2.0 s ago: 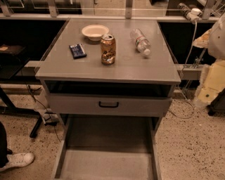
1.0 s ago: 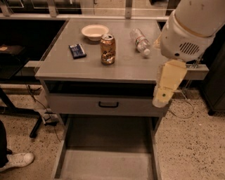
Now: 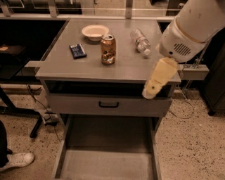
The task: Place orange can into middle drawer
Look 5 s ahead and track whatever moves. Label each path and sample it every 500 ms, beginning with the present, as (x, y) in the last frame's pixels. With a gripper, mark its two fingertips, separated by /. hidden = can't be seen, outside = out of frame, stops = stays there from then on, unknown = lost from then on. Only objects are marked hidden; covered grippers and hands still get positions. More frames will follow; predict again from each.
orange can: (108, 49) (108, 49) (108, 49) (108, 49) (108, 49) (108, 49) (108, 49) (108, 49) (107, 50) (105, 51) (103, 51)
robot gripper: (147, 96)/(156, 48) (136, 77)/(155, 40) (130, 71)/(153, 40) (124, 69)/(147, 40) (109, 62)/(133, 36) (95, 55)/(120, 32) (88, 50)/(113, 29) (86, 50)/(110, 30) (87, 49)/(109, 32) (90, 47)/(107, 36) (92, 45)/(106, 40)

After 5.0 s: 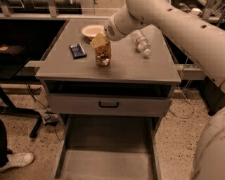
orange can: (103, 51) (107, 51) (119, 53) (131, 65) (137, 71) (143, 80) (149, 103) (146, 110) (139, 129) (131, 146) (124, 163)
robot gripper: (92, 45)/(106, 40) (96, 45)/(110, 39) (108, 48)/(122, 42) (118, 60)/(135, 54) (124, 65)/(142, 60) (129, 74)/(148, 71) (136, 96)/(157, 99) (132, 103)/(154, 109) (124, 120)/(145, 127) (118, 135)/(137, 140) (112, 150)/(129, 154)

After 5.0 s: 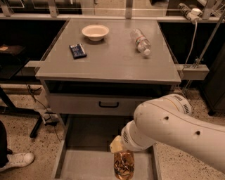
orange can: (124, 163) (120, 159) (116, 155) (114, 152) (115, 151) (122, 141) (124, 139) (123, 142) (124, 145) (124, 146) (123, 147)
robot gripper: (112, 150)/(129, 154) (110, 147)/(126, 150) (108, 144)/(123, 147) (107, 141)/(122, 144) (109, 140)/(123, 143) (115, 131)/(129, 135) (118, 128)/(131, 133) (117, 133)/(130, 136) (118, 136)/(131, 140) (118, 137)/(131, 140) (117, 138)/(130, 141)

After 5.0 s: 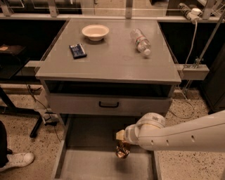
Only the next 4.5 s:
orange can: (123, 147) (128, 142) (132, 137) (131, 140) (130, 144) (129, 147) stops
robot gripper: (117, 138)/(130, 141) (122, 134)/(134, 138) (126, 131)/(138, 134) (126, 134)/(137, 137) (125, 138)/(136, 142) (124, 141)/(135, 145) (124, 142)/(135, 146) (124, 142)/(135, 147) (122, 141)/(135, 152) (120, 141)/(135, 156)

